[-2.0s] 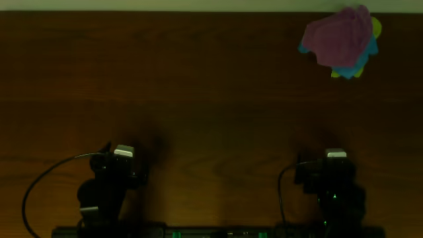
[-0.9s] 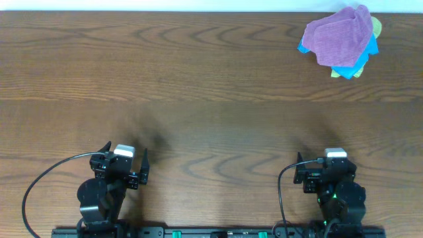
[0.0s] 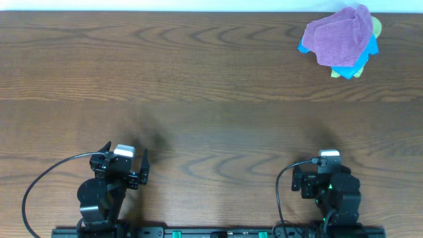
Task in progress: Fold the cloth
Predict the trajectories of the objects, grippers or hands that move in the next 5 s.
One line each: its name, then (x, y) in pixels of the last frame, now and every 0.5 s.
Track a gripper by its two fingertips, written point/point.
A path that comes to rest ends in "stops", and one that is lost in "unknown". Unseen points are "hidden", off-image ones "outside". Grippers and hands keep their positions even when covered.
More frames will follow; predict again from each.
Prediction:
purple cloth: (340, 36) (340, 36) (340, 36) (340, 36) (340, 36) (340, 36) (340, 36) (340, 36) (339, 36) (331, 34) (299, 47)
robot's right gripper: (296, 164)/(330, 163) (304, 176)/(340, 175) (309, 148)/(349, 146) (326, 98)/(367, 103) (353, 50)/(391, 60) (350, 24)/(387, 31) (342, 28)/(372, 34) (342, 31)/(363, 35) (352, 31)/(352, 31) (345, 30)/(345, 30) (320, 45)/(320, 45)

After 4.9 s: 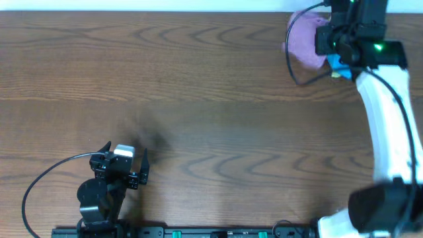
purple cloth: (312, 38) (247, 82) (206, 112) (200, 121) (201, 117) stops
robot's left gripper: (112, 143)/(145, 151) (112, 143)/(145, 151) (112, 143)/(145, 151) (112, 143)/(145, 151) (112, 143)/(145, 150) (112, 143)/(145, 150) (112, 143)/(145, 150) (111, 143)/(144, 146) (125, 119)/(154, 119) (136, 121)/(162, 120) (137, 121)/(163, 119)
robot's right gripper: (325, 34)/(325, 34) (256, 75)/(256, 75) (208, 109)/(208, 109) (201, 89)/(201, 89) (241, 54)/(272, 46) (224, 113)/(251, 97) (222, 142)/(242, 127) (215, 152)/(233, 136) (212, 151)/(226, 139) (211, 149)/(225, 139) (219, 139)/(220, 139)

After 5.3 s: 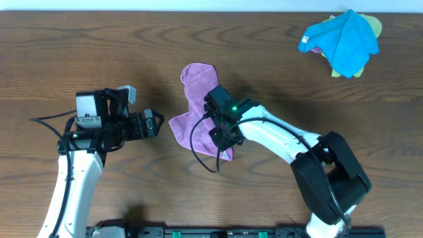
purple cloth: (203, 115) (206, 114) (210, 115) (214, 116) (216, 116) (217, 116) (217, 108) (217, 89) (213, 59) (214, 57) (214, 66)
robot's left gripper: (137, 121)/(163, 118) (154, 125)/(174, 116) (172, 131)/(192, 121) (177, 130)/(196, 121) (191, 131)/(204, 126) (200, 134)/(202, 134) (189, 116)/(189, 116) (186, 77)/(187, 77) (180, 48)/(181, 47) (179, 37)/(180, 36) (177, 64)/(178, 64)
robot's right gripper: (223, 141)/(223, 141) (234, 132)/(234, 132) (247, 131)/(247, 131) (249, 129)/(249, 129) (248, 129)/(248, 129) (248, 129)/(248, 129) (253, 109)/(253, 109) (250, 81)/(250, 81) (254, 52)/(254, 52) (259, 34)/(259, 34) (261, 67)/(261, 67)

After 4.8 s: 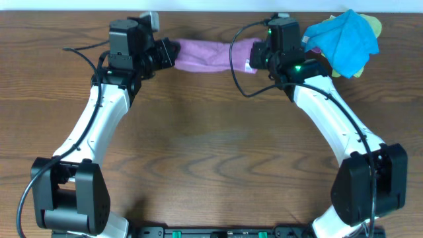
purple cloth: (214, 56) (213, 82) (211, 103) (214, 115) (215, 120) (215, 120) (215, 120) (216, 122) (216, 124) (217, 126) (219, 132)
robot's left gripper: (178, 49)/(178, 49) (176, 91)/(177, 91) (174, 124)/(175, 124) (171, 142)/(178, 140) (166, 148)/(175, 147) (168, 149)/(176, 147) (172, 144)/(180, 141) (178, 152)/(179, 152) (179, 155)/(179, 155) (180, 157)/(181, 157) (181, 168)/(181, 168)
robot's right gripper: (261, 50)/(261, 50) (258, 89)/(258, 89) (256, 125)/(256, 125) (252, 139)/(272, 139) (253, 151)/(279, 153) (249, 160)/(274, 163) (249, 160)/(273, 163) (246, 167)/(266, 172) (242, 158)/(259, 164) (249, 158)/(249, 158) (257, 169)/(257, 169)

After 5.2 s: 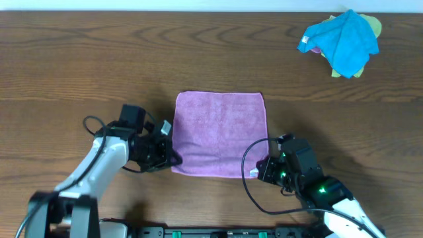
purple cloth: (220, 135) (220, 120) (221, 112) (223, 111) (224, 110) (224, 110) (224, 110) (224, 109) (224, 109) (223, 108) (216, 108)
robot's left gripper: (181, 161)/(181, 161) (177, 120)/(178, 120) (172, 106)/(172, 106) (177, 95)/(178, 95) (178, 95)/(179, 94) (181, 98)/(185, 96) (195, 103)/(196, 102) (194, 107)/(195, 106) stops
robot's right gripper: (258, 164)/(258, 164) (260, 136)/(260, 136) (265, 114)/(265, 114) (266, 106)/(266, 106) (255, 96)/(275, 99) (257, 96)/(284, 100) (258, 112)/(285, 123) (252, 115)/(276, 129) (243, 108)/(265, 122) (253, 111)/(253, 111) (239, 103)/(239, 103)

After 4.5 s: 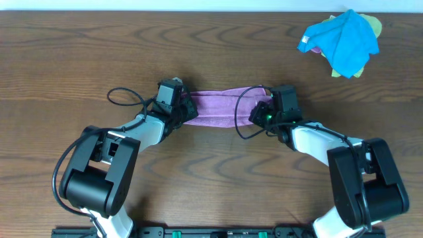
purple cloth: (223, 108) (216, 108) (209, 108) (203, 109) (193, 109) (189, 110) (187, 111) stops
robot's left gripper: (193, 108)/(194, 108) (194, 109)/(194, 108) (194, 109)/(195, 109) (187, 105)/(188, 105) (161, 100)/(163, 100) (151, 103)/(152, 102) (150, 103)/(151, 102) (149, 103)/(151, 102) (129, 107)/(150, 98) (132, 113)/(155, 100) (142, 127)/(161, 109)
robot's right gripper: (253, 111)/(253, 111) (239, 103)/(239, 103) (220, 109)/(220, 109) (217, 106)/(217, 106) (197, 106)/(197, 106) (185, 109)/(185, 109) (180, 117)/(180, 117) (168, 123)/(178, 118) (157, 129)/(182, 116) (198, 108)/(228, 100) (258, 118)/(294, 116)

